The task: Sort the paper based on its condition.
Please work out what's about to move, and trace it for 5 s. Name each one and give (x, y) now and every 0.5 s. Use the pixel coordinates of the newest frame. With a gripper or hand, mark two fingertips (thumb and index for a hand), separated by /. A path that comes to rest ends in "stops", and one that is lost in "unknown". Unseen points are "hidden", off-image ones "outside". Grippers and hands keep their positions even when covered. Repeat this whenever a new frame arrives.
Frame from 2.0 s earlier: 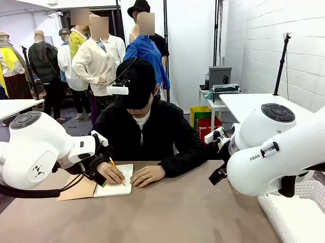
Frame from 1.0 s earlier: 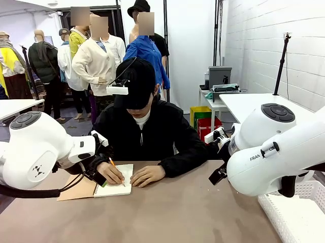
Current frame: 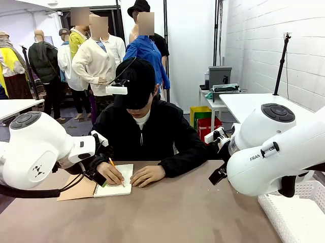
robot's left gripper: (106, 186)/(91, 176) (103, 193)/(89, 182) (86, 178)/(75, 167) (76, 150)/(67, 139) (76, 125)/(65, 116) (75, 123)/(64, 113) (73, 123)/(61, 113) (62, 122)/(50, 112) (59, 118)/(46, 107) (57, 116)/(45, 105) (57, 114)/(44, 104)
robot's right gripper: (230, 172)/(213, 183) (224, 181)/(207, 192) (207, 181)/(190, 192) (192, 152)/(175, 162) (188, 127)/(171, 135) (188, 122)/(171, 131) (190, 116)/(173, 127) (192, 106)/(175, 118) (198, 103)/(179, 114) (199, 103)/(180, 113) (201, 104)/(181, 113)

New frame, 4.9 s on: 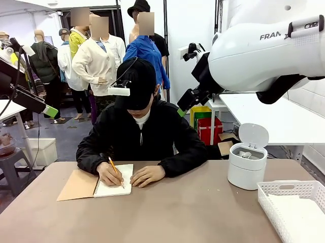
orange pencil: (116, 173) (116, 173) (116, 173) (115, 173) (113, 172) (89, 176) (81, 182) (89, 183) (87, 182) stops
hand on the left: (121, 176)/(123, 181) (121, 176)/(123, 182) (121, 176)/(123, 182) (120, 176)/(123, 181) (118, 174)/(120, 179) (95, 178)/(94, 186) (86, 185)/(84, 192) (93, 184)/(96, 190) (91, 183)/(95, 189) (91, 185)/(93, 192) (91, 186)/(94, 193)
hand on the right: (131, 178)/(131, 183) (131, 178)/(131, 183) (131, 178)/(131, 183) (131, 178)/(130, 183) (131, 178)/(130, 183) (127, 177)/(126, 185) (114, 185)/(117, 194) (119, 184)/(115, 191) (119, 183)/(116, 190) (123, 179)/(119, 185) (128, 172)/(120, 180)

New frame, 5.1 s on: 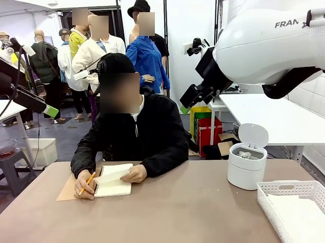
orange pencil: (86, 184) (87, 184) (87, 184) (89, 177) (117, 157) hidden hidden hidden hidden hidden (103, 149)
white notebook paper sheet: (114, 174) (116, 169) (128, 168) (130, 168) (125, 152) (135, 138) (143, 140) (134, 141) (140, 143) (165, 149) (198, 180)
hand on the left: (91, 186)/(94, 193) (91, 186)/(94, 193) (92, 186)/(94, 192) (95, 178)/(95, 185) (124, 144)/(125, 156) (131, 134)/(132, 141) (135, 133)/(128, 139) (139, 131)/(137, 135) (132, 130)/(131, 135) (132, 134)/(125, 137) (119, 140)/(114, 148)
hand on the right: (129, 170)/(120, 179) (130, 167)/(122, 174) (141, 168)/(132, 175) (141, 166)/(130, 173) (127, 150)/(120, 156) (134, 129)/(130, 140) (145, 134)/(136, 141) (140, 134)/(131, 144) (147, 138)/(140, 146) (166, 140)/(161, 144) (190, 178)/(202, 183)

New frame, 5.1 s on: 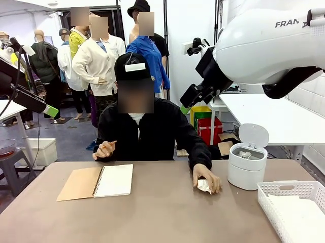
orange pencil: (103, 149) (91, 147) (91, 164) (99, 171) (107, 168) stops
hand on the left: (116, 142)/(112, 150) (93, 133)/(96, 145) (99, 167)/(94, 173) (107, 177)/(104, 181) (112, 171)/(115, 178) stops
hand on the right: (195, 186)/(211, 190) (142, 165)/(143, 171) (133, 172)/(133, 177) (132, 174)/(132, 179) (129, 176)/(127, 181) stops
robot's right gripper: (204, 103)/(183, 111) (204, 103)/(183, 111) (208, 117)/(188, 125) (220, 144)/(202, 153) (219, 152)/(203, 162) (218, 152)/(202, 162) (218, 166)/(205, 176) (219, 176)/(207, 187) (213, 183)/(203, 196) (211, 187)/(202, 199) (208, 189)/(203, 196)

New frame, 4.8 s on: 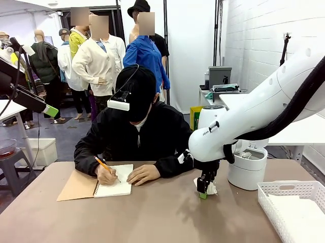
white notebook paper sheet: (205, 186) (202, 177) (197, 157) (200, 129) (215, 111) (233, 114) (249, 134) (249, 138) (248, 139) (246, 146) (244, 152)
robot's right gripper: (209, 189)/(203, 198) (203, 185)/(201, 188) (198, 166)/(196, 169) (199, 136)/(196, 138) (214, 118)/(211, 120) (232, 121)/(229, 122) (248, 138)/(246, 139) (249, 144)/(246, 145) (250, 143)/(243, 146) (253, 140)/(238, 147) (249, 139)/(234, 147)

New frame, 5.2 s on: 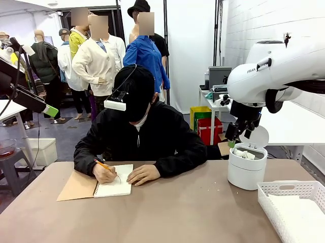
orange pencil: (107, 168) (108, 168) (107, 168) (107, 168) (107, 168) (107, 168) (107, 168) (105, 167) (103, 167) (99, 168) (82, 177)
hand on the left: (114, 169)/(117, 175) (115, 169)/(117, 175) (115, 169)/(117, 175) (115, 169)/(117, 175) (115, 169)/(117, 175) (114, 169)/(117, 175) (114, 169)/(117, 175) (113, 168)/(115, 174) (112, 168)/(114, 174) (107, 169)/(108, 175) (86, 181)/(85, 187)
hand on the right: (129, 176)/(127, 181) (129, 176)/(127, 181) (129, 176)/(127, 181) (129, 176)/(127, 181) (129, 176)/(127, 181) (129, 176)/(127, 181) (129, 176)/(127, 181) (129, 176)/(127, 181) (129, 176)/(127, 181) (128, 177)/(126, 182) (120, 181)/(121, 191)
robot's right gripper: (246, 139)/(230, 147) (244, 140)/(229, 148) (245, 140)/(229, 148) (241, 140)/(226, 148) (209, 139)/(195, 148) (189, 117)/(174, 127) (185, 105)/(170, 114) stops

